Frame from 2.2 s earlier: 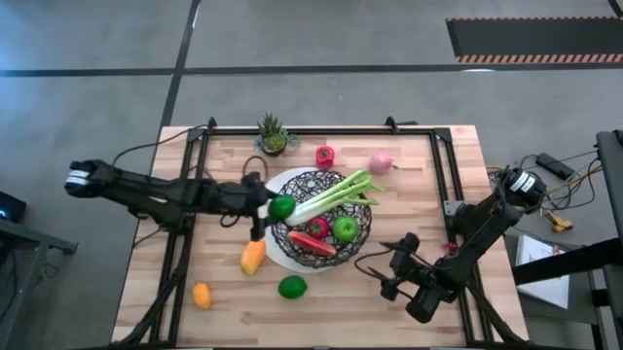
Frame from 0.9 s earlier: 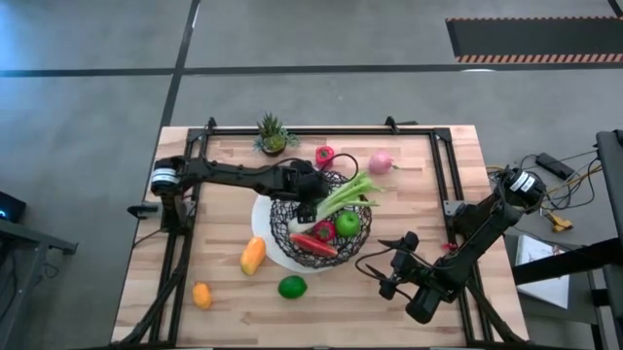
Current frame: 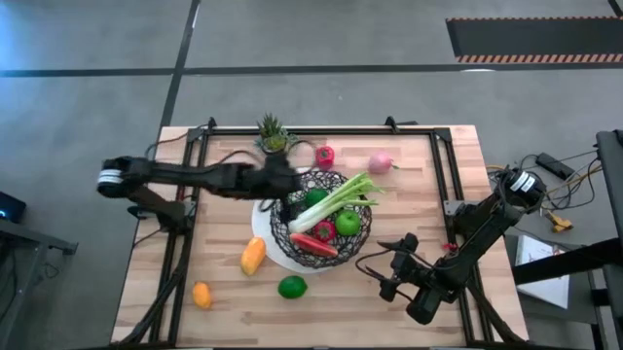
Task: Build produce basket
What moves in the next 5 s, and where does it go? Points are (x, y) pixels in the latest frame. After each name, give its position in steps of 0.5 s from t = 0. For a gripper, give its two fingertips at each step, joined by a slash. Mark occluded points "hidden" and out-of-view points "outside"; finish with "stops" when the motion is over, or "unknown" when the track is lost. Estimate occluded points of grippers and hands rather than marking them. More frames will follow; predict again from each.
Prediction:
small orange fruit: (201, 295) (201, 295) (201, 295) hidden hidden hidden hidden hidden (244, 295) (283, 262) (294, 238)
robot's left gripper: (301, 176)/(306, 200) (266, 209)/(270, 233) (256, 266)/(256, 292) (205, 283)/(218, 303) (186, 286)/(205, 300) (191, 291)/(209, 304) (194, 291)/(211, 302) (200, 297)/(212, 308) (229, 298)/(235, 313) (286, 258)/(288, 278) (291, 195)/(296, 212)
robot's right gripper: (367, 269)/(377, 247) (371, 295)/(377, 271) (356, 311)/(360, 284) stops

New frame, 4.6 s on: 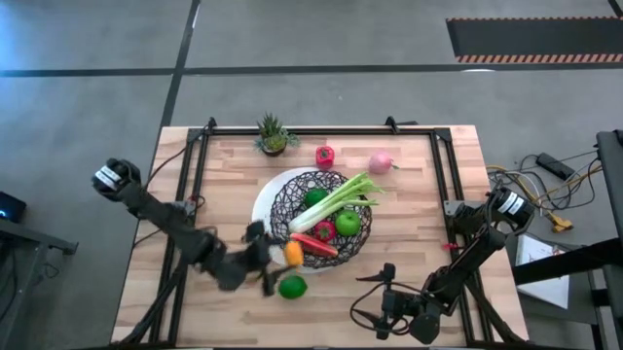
small orange fruit: (293, 254) (294, 234) (295, 215) (296, 207) (297, 206) (298, 205) stops
robot's left gripper: (293, 243)/(297, 263) (292, 196)/(296, 213) (295, 197)/(296, 213) (298, 196)/(299, 214) (298, 196)/(300, 216) (298, 191)/(300, 214) (279, 194)/(283, 219) (268, 187)/(275, 210) (267, 167)/(278, 188) (273, 173)/(281, 186) (273, 167)/(281, 177)
robot's right gripper: (353, 309)/(357, 282) (352, 308)/(356, 281) (350, 305)/(354, 278) (350, 306)/(354, 279) (350, 306)/(354, 279) (350, 307)/(353, 281) (330, 292)/(328, 266) (308, 208)/(317, 185) (314, 150)/(325, 139) (321, 142)/(332, 136) (317, 150)/(328, 144)

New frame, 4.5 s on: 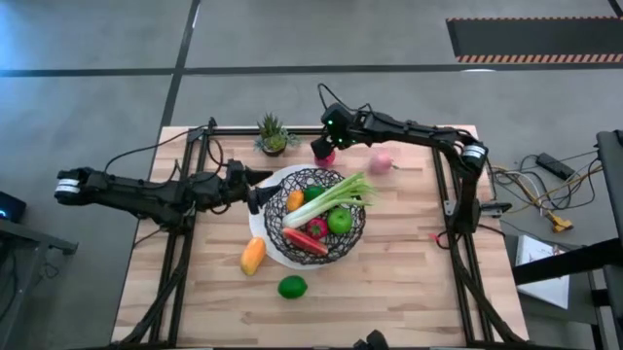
red bell pepper: (325, 157) (324, 157) (323, 158) (321, 159) (322, 173) (322, 186) (331, 212) (340, 237) (336, 242) stops
robot's left gripper: (273, 173)/(281, 186) (273, 167)/(281, 177) (273, 161)/(281, 172) (273, 161)/(281, 172) (269, 162)/(277, 174) (265, 161)/(274, 172) (271, 172)/(276, 187) (274, 180)/(276, 195) (274, 180)/(275, 197) (274, 181)/(275, 197) (273, 187)/(272, 205)
robot's right gripper: (321, 142)/(332, 136) (317, 150)/(328, 144) (316, 150)/(322, 146) (315, 151)/(316, 150) (314, 145)/(314, 145) (323, 165)/(324, 164) (329, 221)/(329, 221) (332, 228)/(332, 227) (331, 232)/(331, 231) (329, 232)/(330, 231) (327, 235)/(333, 230)

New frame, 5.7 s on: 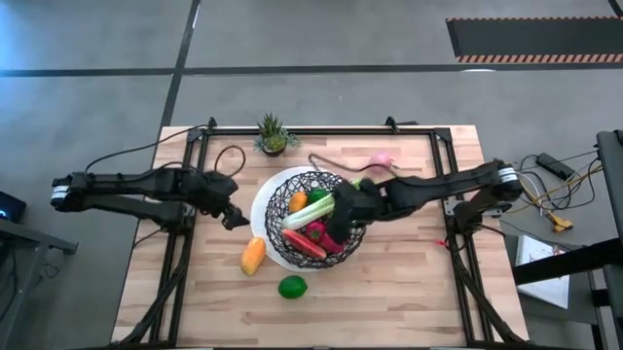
large yellow mango: (253, 256) (253, 256) (253, 256) (251, 255) (248, 254) (247, 255) (251, 265) (272, 251) (303, 220) (300, 227) (297, 234)
robot's left gripper: (239, 211)/(249, 222) (224, 243)/(240, 252) (238, 262)/(257, 269) (239, 257)/(259, 263) (240, 256)/(256, 262) (230, 258)/(239, 266) (218, 283)/(219, 293) (280, 235)/(284, 245) (293, 223)/(300, 233) (298, 217)/(296, 230) (294, 218)/(288, 235)
robot's right gripper: (329, 217)/(338, 206) (332, 197)/(340, 184) (333, 197)/(340, 183) (333, 197)/(340, 184) (336, 201)/(343, 187) (341, 201)/(348, 187) (342, 200)/(348, 186) (341, 200)/(348, 186) (350, 201)/(357, 188) (351, 196)/(359, 183) (351, 195)/(359, 182)

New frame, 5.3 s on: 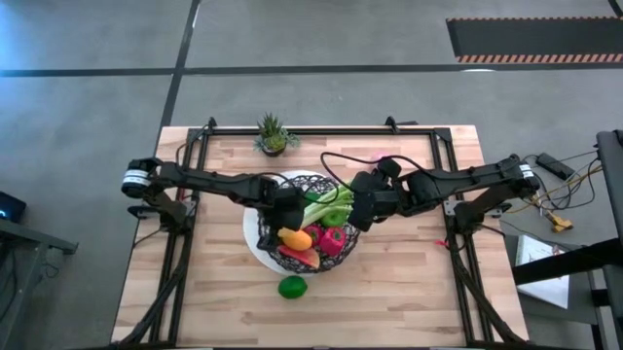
pink onion: (381, 163) (381, 163) (381, 163) (381, 163) (380, 163) (377, 163) (372, 162) (366, 161) stops
robot's left gripper: (290, 226)/(283, 244) (293, 226)/(292, 242) (297, 216)/(299, 229) (287, 196)/(293, 208) stops
robot's right gripper: (351, 195)/(359, 182) (351, 195)/(359, 182) (379, 183)/(388, 171) (394, 163)/(404, 156) (401, 161)/(409, 153) (390, 158)/(395, 152) (385, 156)/(387, 153) (374, 157)/(374, 156) (371, 155)/(371, 155) (368, 161)/(368, 161) (365, 156)/(365, 156)

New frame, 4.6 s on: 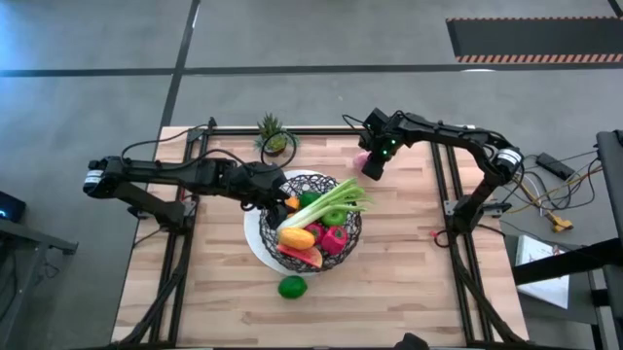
pink onion: (365, 162) (367, 165) (369, 167) (387, 158) hidden (385, 153) (382, 153) (382, 153) (381, 153) (381, 152) (384, 169)
robot's right gripper: (367, 161)/(367, 161) (364, 154)/(364, 154) (361, 155)/(361, 155) (359, 156)/(359, 156) (385, 152)/(385, 152) (386, 159)/(392, 152) (381, 155)/(387, 138) (378, 157)/(379, 140) (377, 161)/(378, 145) (375, 158)/(379, 146) (378, 170)/(386, 160)

